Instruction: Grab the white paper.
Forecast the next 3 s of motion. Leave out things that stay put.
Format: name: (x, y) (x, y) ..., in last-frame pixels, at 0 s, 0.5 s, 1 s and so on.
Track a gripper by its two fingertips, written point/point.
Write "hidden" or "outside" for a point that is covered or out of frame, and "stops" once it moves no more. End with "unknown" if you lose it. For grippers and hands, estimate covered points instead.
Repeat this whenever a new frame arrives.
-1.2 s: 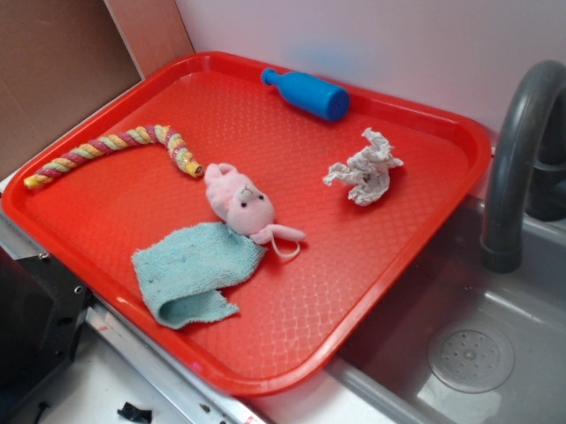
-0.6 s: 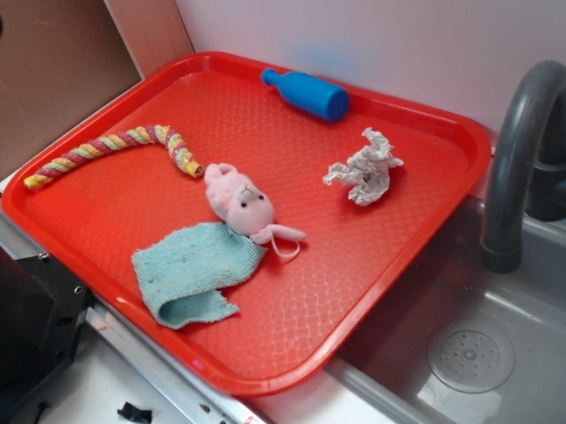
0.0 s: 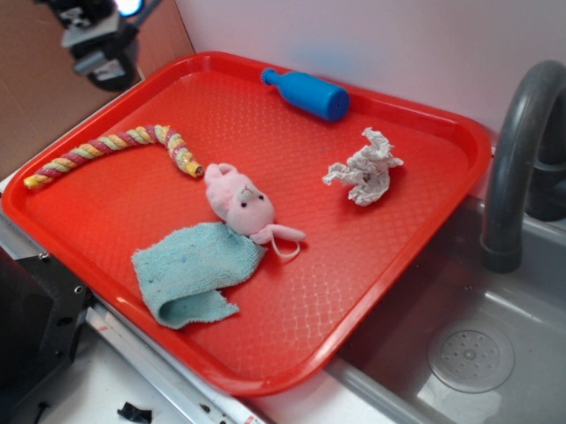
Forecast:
crumpled white paper: (366, 167) (366, 167) (366, 167) (374, 171) (381, 175) (389, 179) (362, 185)
robot's right gripper: (143, 12)/(137, 66) (302, 47)/(286, 106) (380, 109)/(354, 157) (375, 143)/(348, 187) (387, 170)/(359, 213) (387, 179)/(372, 205) (354, 171)/(353, 187)

